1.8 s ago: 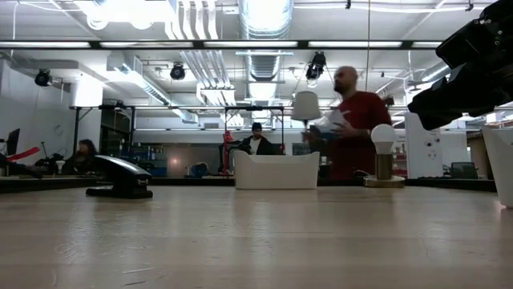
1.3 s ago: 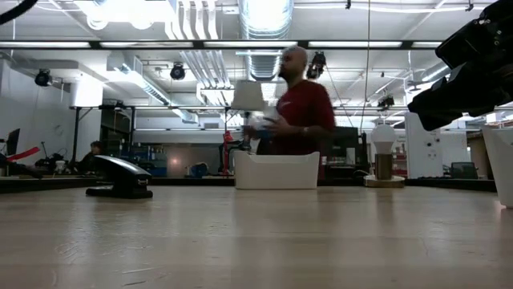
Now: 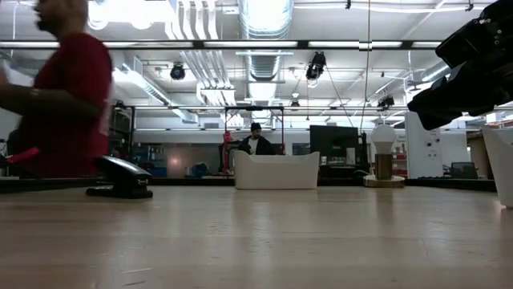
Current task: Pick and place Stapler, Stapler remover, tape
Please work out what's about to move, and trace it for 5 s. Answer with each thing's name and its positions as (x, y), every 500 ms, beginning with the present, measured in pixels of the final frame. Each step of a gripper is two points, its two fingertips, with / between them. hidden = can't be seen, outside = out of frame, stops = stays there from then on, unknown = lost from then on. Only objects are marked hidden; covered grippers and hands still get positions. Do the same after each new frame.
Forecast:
black stapler: (119, 177) (119, 177) (119, 177) (119, 177) (119, 177) (119, 177) (119, 178) (105, 181) (80, 186) (78, 179) (77, 172)
robot's left gripper: outside outside (15, 13)/outside (62, 43)/outside (134, 88)/(128, 73) (147, 123)/(141, 123) (147, 155)/(136, 160) (139, 154)/(125, 157) (121, 161)/(105, 166) (98, 173)/(84, 177) (91, 173)/(89, 173)

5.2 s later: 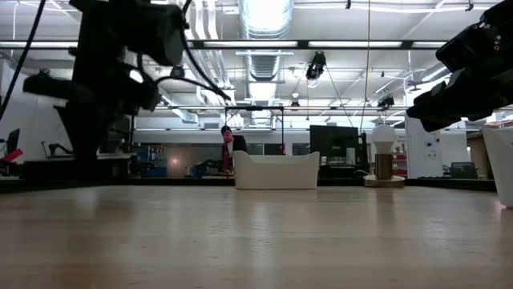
black stapler: (76, 169) (26, 62) hidden hidden hidden hidden hidden hidden hidden hidden hidden
robot's left gripper: (93, 155)/(91, 156) (29, 71)/(26, 69) outside outside outside (101, 48)/(100, 48) (161, 99)/(161, 99) (127, 90)/(127, 89) (118, 84)/(117, 83) (119, 90)/(118, 89) (119, 91)/(118, 90)
robot's right gripper: (409, 114)/(409, 114) (408, 114)/(408, 114) (408, 115)/(408, 116) (407, 116)/(407, 116) (408, 117)/(408, 117) (405, 110)/(405, 110) (394, 89)/(394, 89) (395, 73)/(395, 73) (406, 89)/(406, 89) (406, 96)/(406, 96) (406, 96)/(406, 96)

